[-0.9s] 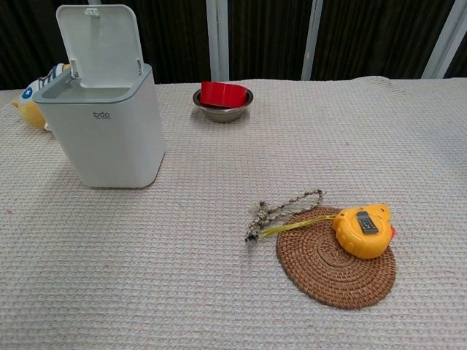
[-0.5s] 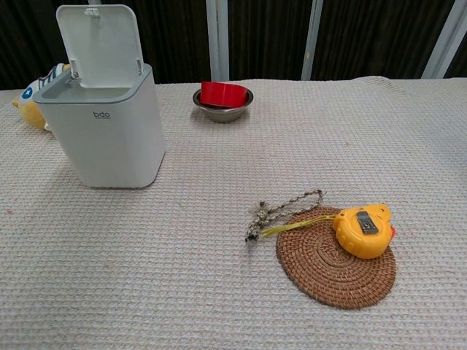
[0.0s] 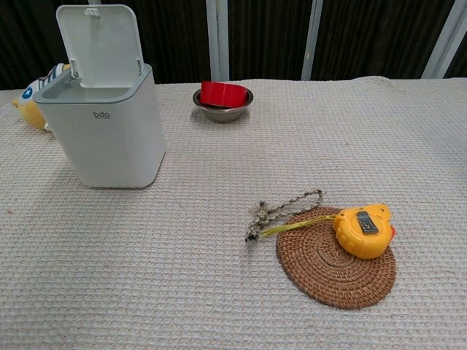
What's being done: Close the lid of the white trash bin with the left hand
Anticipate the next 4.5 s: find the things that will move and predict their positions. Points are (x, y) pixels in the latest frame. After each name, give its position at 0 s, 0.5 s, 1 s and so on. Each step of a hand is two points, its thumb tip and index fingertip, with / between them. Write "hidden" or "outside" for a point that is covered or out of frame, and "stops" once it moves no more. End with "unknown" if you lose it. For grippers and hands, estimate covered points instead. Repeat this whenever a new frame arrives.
white trash bin lid: (101, 46) (101, 46) (101, 46) (101, 46) (103, 45) (96, 58) (91, 72) (94, 81) stops
left robot hand: outside outside outside (45, 17)/(71, 7) (60, 23)/(89, 20) (55, 41)/(89, 43) (48, 61)/(87, 65) (50, 81)/(90, 85) (56, 77)/(95, 78) outside

